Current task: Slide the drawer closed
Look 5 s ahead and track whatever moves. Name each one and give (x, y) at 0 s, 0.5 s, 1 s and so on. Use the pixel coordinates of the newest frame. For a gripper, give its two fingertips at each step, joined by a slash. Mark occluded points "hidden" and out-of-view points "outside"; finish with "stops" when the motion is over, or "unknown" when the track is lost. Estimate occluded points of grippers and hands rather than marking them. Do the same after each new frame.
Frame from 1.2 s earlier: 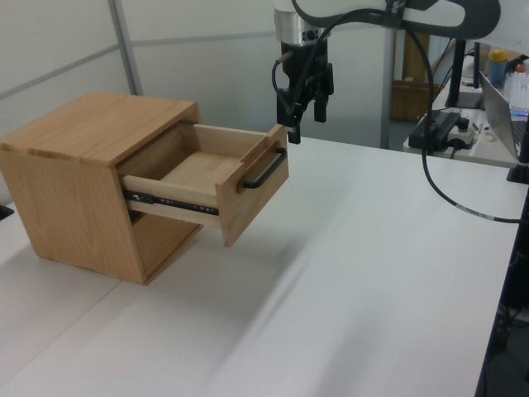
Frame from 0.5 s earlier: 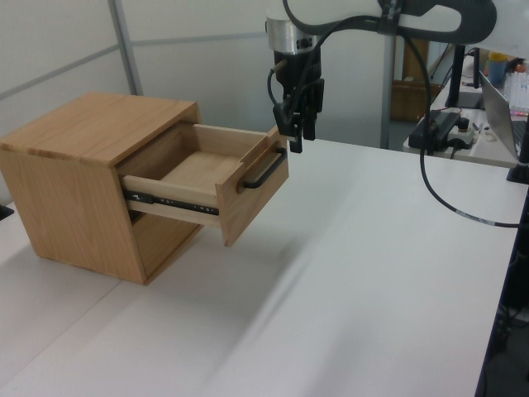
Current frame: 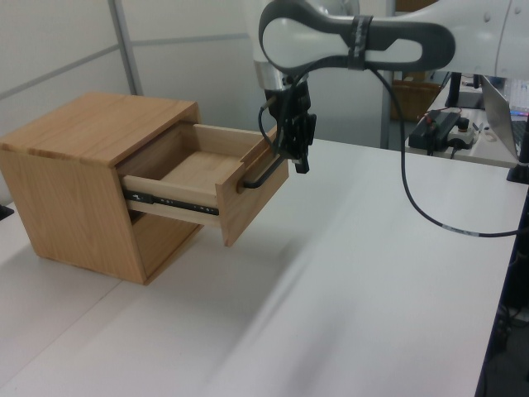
wooden drawer with black handle: (208, 175) (208, 175) (182, 170) (144, 164) (127, 161) (124, 160) stops
gripper: (304, 171)/(303, 171) (281, 185)/(281, 185) (246, 179)/(245, 179) (197, 171)/(197, 171) (180, 171)/(180, 172) (173, 179)/(173, 179) (173, 179)/(172, 179) (172, 189)/(171, 190) (171, 189)/(171, 190) (187, 175)/(187, 175) (232, 166)/(231, 166)

